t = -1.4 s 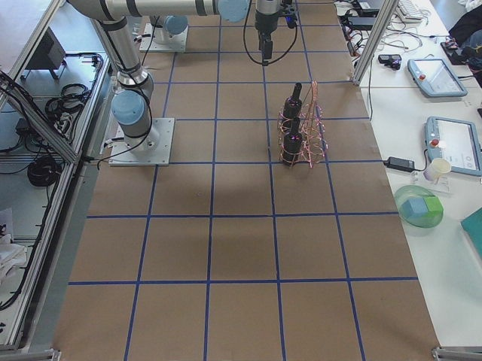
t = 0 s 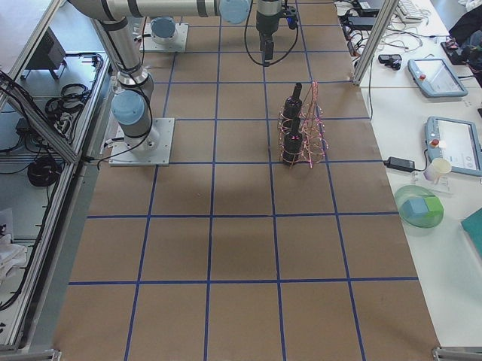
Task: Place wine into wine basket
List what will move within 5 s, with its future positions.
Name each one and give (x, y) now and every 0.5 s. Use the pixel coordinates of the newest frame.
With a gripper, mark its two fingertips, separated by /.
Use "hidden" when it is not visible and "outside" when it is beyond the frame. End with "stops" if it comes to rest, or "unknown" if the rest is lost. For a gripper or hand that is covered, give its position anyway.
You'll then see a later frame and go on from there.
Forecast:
robot's left gripper: outside outside outside/(255, 3) (250, 4)/(254, 7) (250, 7)/(254, 10) (250, 9)/(254, 12) (249, 8)/(253, 12) stops

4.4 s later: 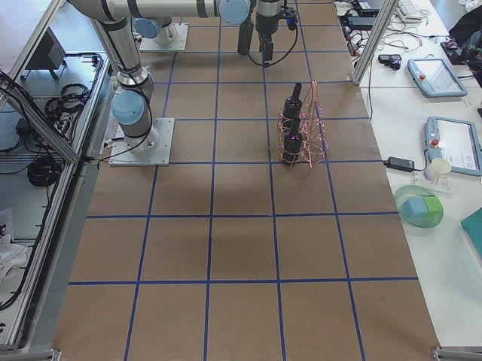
robot's left gripper: (247, 10)/(251, 13) (247, 12)/(251, 15) (246, 12)/(250, 16) (245, 13)/(249, 16) (245, 11)/(251, 16) outside outside outside stops
robot's right gripper: (262, 52)/(265, 67) (262, 52)/(265, 67) (262, 52)/(265, 67) (262, 52)/(265, 66) (264, 51)/(268, 66) (266, 55)/(269, 70) (266, 56)/(269, 71) (263, 32)/(267, 44) (249, 8)/(252, 20) (234, 0)/(236, 12) outside/(234, 12)

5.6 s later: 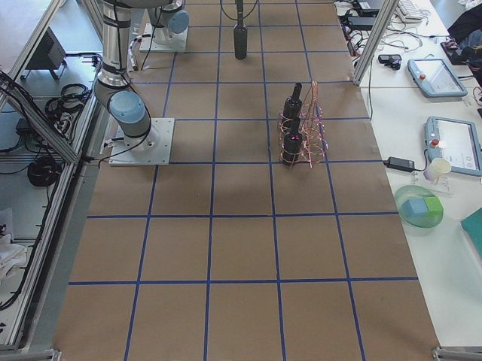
dark wine bottle: (240, 37) (240, 37) (240, 37) (240, 37) (240, 37) (242, 36) (244, 36) (249, 36) (254, 50) (259, 67) (264, 85)
robot's right gripper: (238, 6)/(240, 17) (238, 9)/(241, 20) (239, 12)/(242, 21) (240, 13)/(242, 22) (240, 16)/(242, 23) (240, 18)/(241, 22) (244, 18)/(245, 22) (252, 18)/(254, 22) (256, 27)/(259, 32) (256, 41)/(260, 46) (263, 61)/(267, 66)

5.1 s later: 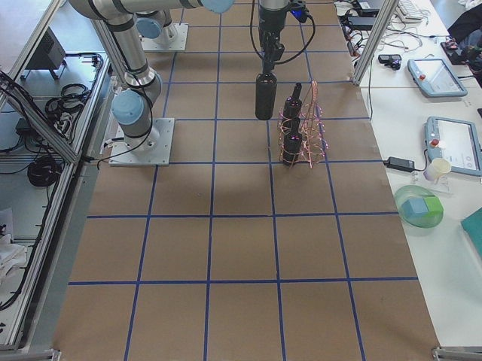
dark wine bottle: (266, 89) (276, 95) (286, 101) (291, 105) (292, 106) (295, 106) (295, 109) (295, 113) (295, 116) (294, 119) (294, 122)
robot's right gripper: (267, 64)/(271, 69) (283, 73)/(286, 78) (292, 79)/(295, 85) (293, 84)/(296, 90) (293, 87)/(296, 93) (296, 86)/(299, 92) (298, 88)/(301, 94) (298, 91)/(301, 97) (298, 95)/(301, 101) (297, 98)/(300, 104) (296, 101)/(299, 107)

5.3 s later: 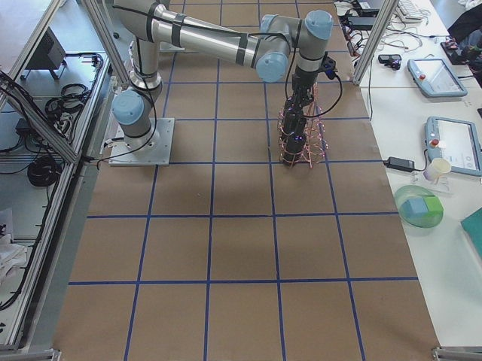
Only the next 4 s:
robot's right gripper: (296, 103)/(299, 108) (295, 107)/(298, 113) (295, 109)/(298, 115) (294, 105)/(299, 115) (287, 77)/(294, 94) (269, 46)/(269, 63) (261, 39)/(260, 54) stops

